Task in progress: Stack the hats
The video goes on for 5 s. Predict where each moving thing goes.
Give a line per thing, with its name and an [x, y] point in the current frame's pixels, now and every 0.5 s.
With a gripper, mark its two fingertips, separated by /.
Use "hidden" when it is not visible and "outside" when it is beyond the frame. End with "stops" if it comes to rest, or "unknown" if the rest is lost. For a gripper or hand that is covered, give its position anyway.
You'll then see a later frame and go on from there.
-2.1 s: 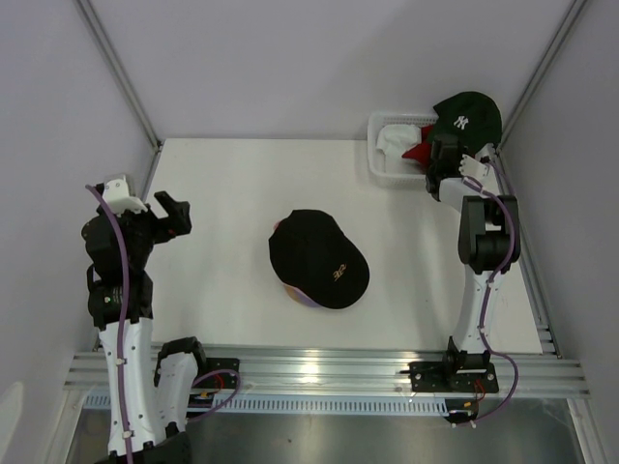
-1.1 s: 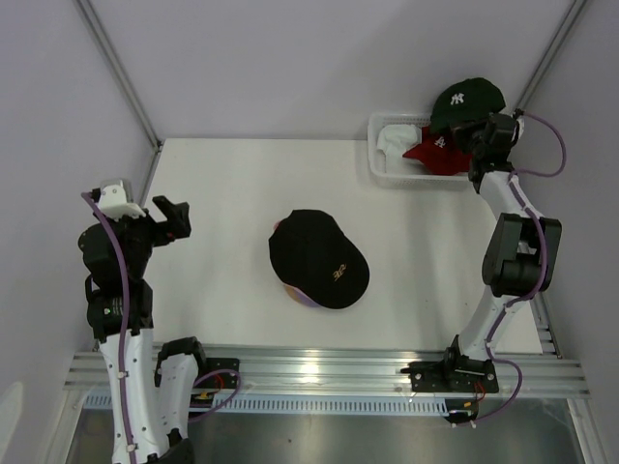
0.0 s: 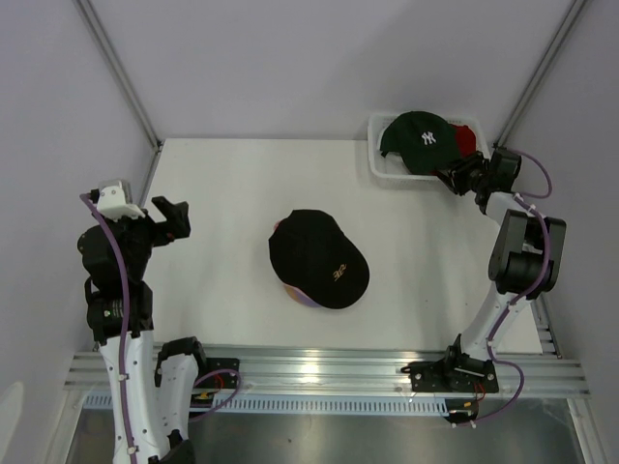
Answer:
green NY cap: [422, 143] [421, 143] [417, 140] [415, 141] [413, 134] [378, 83] [329, 141] [311, 202] [320, 227] [321, 247] [320, 252]
robot's left gripper: [147, 209]/[184, 202] [147, 209]/[184, 202] [146, 209]/[184, 202] [146, 209]/[184, 202] [145, 209]/[183, 202] [143, 209]/[182, 202] [132, 212]/[173, 204] [128, 214]/[170, 205] [129, 214]/[172, 207] [131, 214]/[173, 207] [140, 211]/[181, 206]
robot's right gripper: [438, 167]/[440, 175] [449, 159]/[450, 171] [446, 143]/[446, 157] [439, 148]/[440, 163] [437, 143]/[437, 143] [423, 80]/[423, 80] [358, 152]/[358, 152] [355, 203]/[355, 203] [358, 241]/[358, 241] [365, 259]/[365, 259] [366, 263]/[366, 263]

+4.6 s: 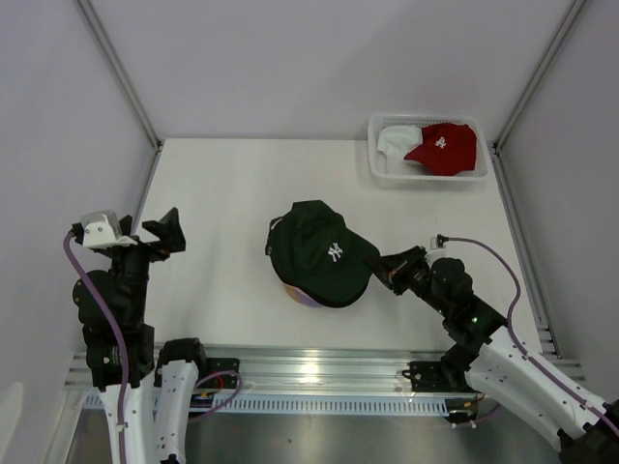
robot's left gripper: [131, 214]/[173, 207] [157, 205]/[194, 201] [233, 212]/[259, 216] [248, 225]/[271, 232] [252, 224]/[274, 232] [250, 226]/[268, 230] [257, 231]/[273, 233] [259, 237]/[273, 238] [259, 238]/[272, 239] [241, 237]/[269, 240] [207, 196]/[243, 199]
robot's right gripper: [365, 260]/[365, 260] [366, 260]/[366, 260] [367, 261]/[367, 261] [368, 257]/[368, 257] [368, 256]/[368, 256] [368, 256]/[368, 256] [367, 258]/[367, 258] [361, 259]/[362, 260] [357, 259]/[363, 263] [394, 191]/[416, 200] [437, 130]/[461, 145]

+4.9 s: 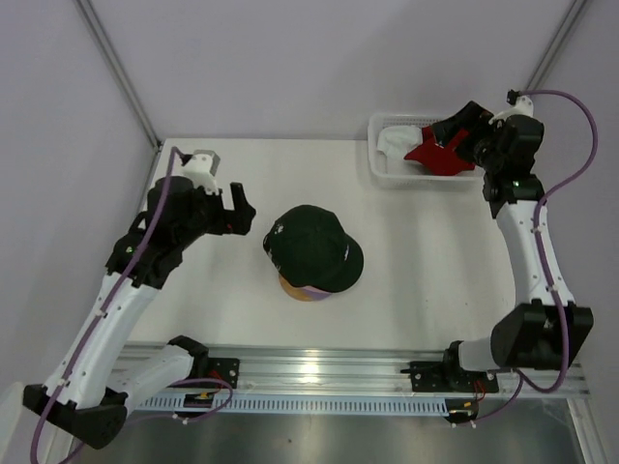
red LA cap: [444, 149] [444, 149] [444, 149] [444, 149] [444, 147] [415, 124] [359, 124] [298, 205] [306, 230] [311, 238] [313, 241]
robot's left gripper: [217, 206]/[253, 210] [206, 195]/[241, 198] [201, 200]/[235, 203] [196, 198]/[230, 200] [191, 196]/[226, 197] [190, 197]/[224, 200] [183, 197]/[219, 200] [170, 198]/[206, 196] stops
robot's right gripper: [434, 126]/[460, 141] [399, 147]/[429, 139] [414, 164]/[431, 149] [418, 165]/[428, 155] [432, 150]/[432, 150] [416, 110]/[416, 110] [378, 156]/[378, 156] [331, 226]/[331, 226] [354, 257]/[354, 257] [346, 297]/[356, 268] [328, 275]/[348, 232]

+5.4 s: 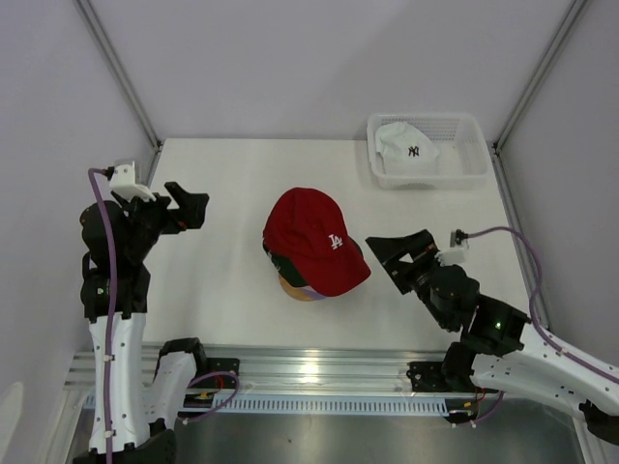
red LA cap: [313, 241] [313, 241] [313, 241] [313, 242] [315, 237] [297, 208] [311, 230] [316, 237] [320, 243] [320, 247] [319, 250]
robot's left gripper: [171, 197]/[206, 194] [171, 198]/[206, 195] [171, 198]/[206, 195] [171, 198]/[206, 195] [173, 198]/[207, 196] [172, 198]/[207, 196] [173, 198]/[207, 195] [176, 198]/[209, 195] [218, 233]/[245, 232] [236, 248]/[261, 247] [247, 249]/[269, 248]
robot's right gripper: [369, 238]/[382, 258] [377, 256]/[378, 286] [356, 261]/[356, 288] [353, 263]/[353, 268] [355, 249]/[355, 249] [340, 211]/[340, 211] [362, 225]/[362, 225] [370, 236]/[370, 236] [369, 241]/[369, 241] [367, 250]/[367, 250] [364, 255]/[364, 255]

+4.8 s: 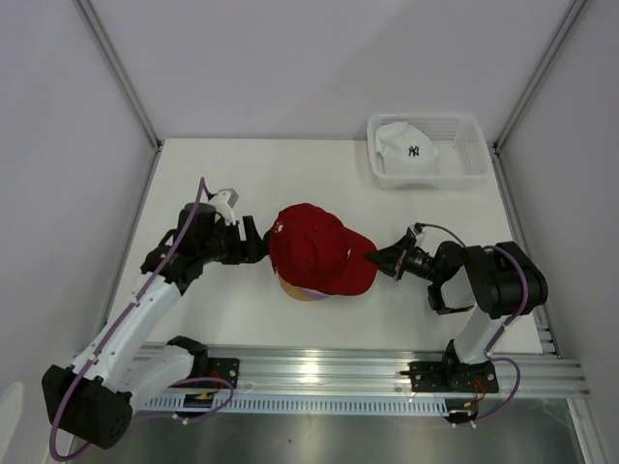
white NY cap: [406, 148] [406, 148] [406, 148] [406, 148] [406, 148] [406, 148] [406, 148] [405, 145] [392, 109] [343, 156] [318, 221]
robot's left gripper: [245, 250]/[269, 249] [251, 247]/[271, 247] [250, 245]/[265, 244] [246, 244]/[264, 242] [225, 211]/[261, 212] [204, 184]/[242, 185] [212, 185]/[248, 187] [215, 182]/[251, 183] [217, 178]/[253, 180] [178, 190]/[215, 186] [182, 217]/[217, 212]
robot's right gripper: [364, 255]/[364, 255] [364, 255]/[364, 255] [363, 258]/[363, 258] [364, 254]/[368, 263] [429, 130]/[456, 134] [419, 136]/[443, 145] [402, 145]/[428, 143] [415, 153]/[415, 153] [417, 91]/[417, 91] [348, 136]/[348, 136] [333, 218]/[333, 218]

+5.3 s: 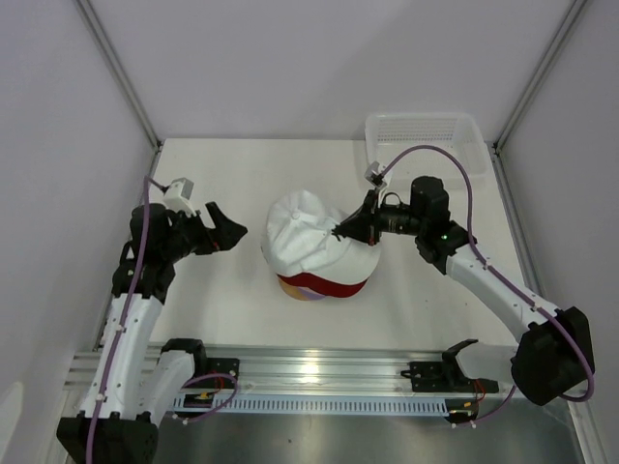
robot's left gripper: [219, 232]/[245, 228] [245, 236]/[266, 234] [243, 239]/[258, 237] [247, 237]/[264, 235] [248, 241]/[265, 240] [247, 245]/[264, 243] [246, 245]/[263, 243] [246, 245]/[263, 243] [246, 246]/[264, 243] [241, 244]/[258, 241] [234, 221]/[252, 219]
robot's right gripper: [335, 229]/[335, 229] [336, 234]/[336, 234] [340, 235]/[340, 235] [348, 244]/[360, 232] [371, 238]/[383, 245] [363, 249]/[371, 258] [370, 240]/[379, 245] [363, 251]/[371, 259] [360, 250]/[366, 256] [364, 251]/[364, 251] [372, 245]/[372, 245]

